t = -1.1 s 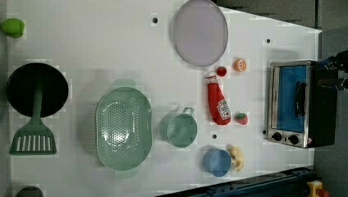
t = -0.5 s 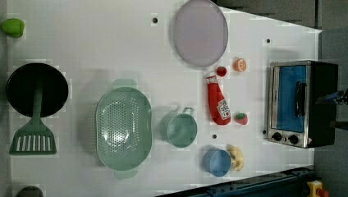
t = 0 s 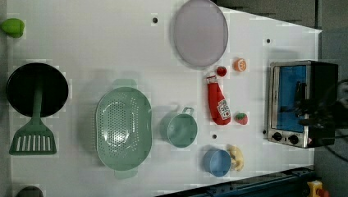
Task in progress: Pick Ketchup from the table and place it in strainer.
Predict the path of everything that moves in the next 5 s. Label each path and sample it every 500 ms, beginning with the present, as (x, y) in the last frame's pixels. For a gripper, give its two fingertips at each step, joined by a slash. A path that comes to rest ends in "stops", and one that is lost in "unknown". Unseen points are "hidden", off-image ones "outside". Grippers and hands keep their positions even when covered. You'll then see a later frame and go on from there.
red ketchup bottle: (218, 101) (218, 101) (218, 101) (218, 101) (218, 101) (223, 94) (249, 94) (249, 91) (216, 101) (147, 127) (133, 130)
black robot gripper: (280, 109)/(299, 122) (258, 109)/(275, 120) (237, 109)/(251, 118) (217, 109)/(229, 117) (210, 110)/(223, 115) (215, 102)/(228, 109) (241, 104)/(256, 111) (240, 104)/(258, 112) (206, 117)/(225, 125) (136, 142)/(154, 150) (150, 122)/(168, 130)

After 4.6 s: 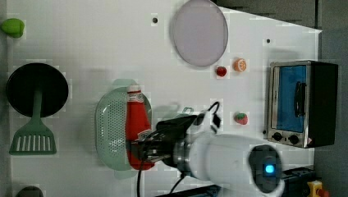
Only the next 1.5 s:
red ketchup bottle: (139, 130) (133, 130) (127, 130) (121, 131)
black robot gripper: (127, 145)/(146, 153) (153, 119)/(171, 126) (180, 94)/(197, 99) (203, 72)/(219, 75)

